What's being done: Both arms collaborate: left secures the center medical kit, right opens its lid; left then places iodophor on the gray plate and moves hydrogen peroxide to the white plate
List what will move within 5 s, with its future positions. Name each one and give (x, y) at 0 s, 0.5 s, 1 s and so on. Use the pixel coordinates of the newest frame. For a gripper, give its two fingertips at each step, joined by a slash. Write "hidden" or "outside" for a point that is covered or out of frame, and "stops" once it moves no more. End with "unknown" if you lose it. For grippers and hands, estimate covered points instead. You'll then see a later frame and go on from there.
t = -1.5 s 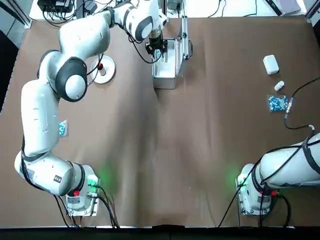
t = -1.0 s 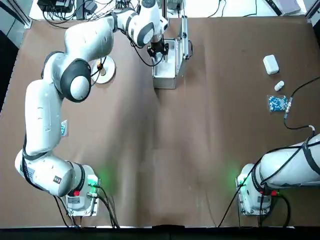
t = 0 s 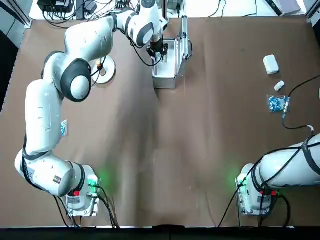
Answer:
small white hydrogen peroxide bottle: hidden hidden hidden hidden hidden (158, 50) (151, 37) (139, 32) (115, 22) (96, 20) (83, 27)
left black gripper: (155, 58)/(162, 57) (155, 59)/(161, 57) (156, 59)/(161, 58) (156, 59)/(161, 58) (156, 57)/(161, 56) (155, 51)/(161, 50) (147, 38)/(154, 36) (135, 33)/(142, 31) (111, 24)/(117, 20) (92, 22)/(98, 18) (79, 28)/(85, 23)

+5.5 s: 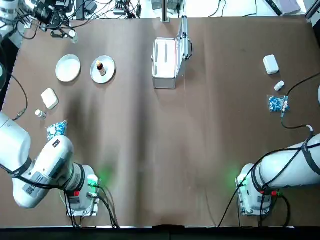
small white hydrogen peroxide bottle: (74, 37) (68, 52) (66, 56) (63, 58) (61, 59) (63, 62) stops
left black gripper: (69, 37)/(74, 32) (64, 53)/(67, 47) (62, 58)/(63, 52) (60, 60)/(61, 53) (58, 61)/(58, 55) (60, 64)/(59, 57) (62, 66)/(60, 57) (60, 66)/(59, 52) (64, 61)/(65, 45) (78, 54)/(84, 39) (83, 50)/(92, 39)

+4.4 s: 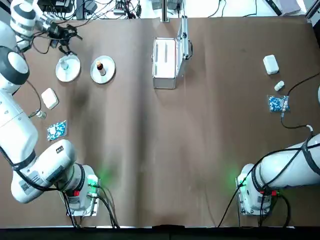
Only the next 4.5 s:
left black gripper: (77, 55)/(82, 39) (82, 50)/(90, 39) (87, 46)/(98, 39) (91, 43)/(105, 38) outside outside outside outside outside outside

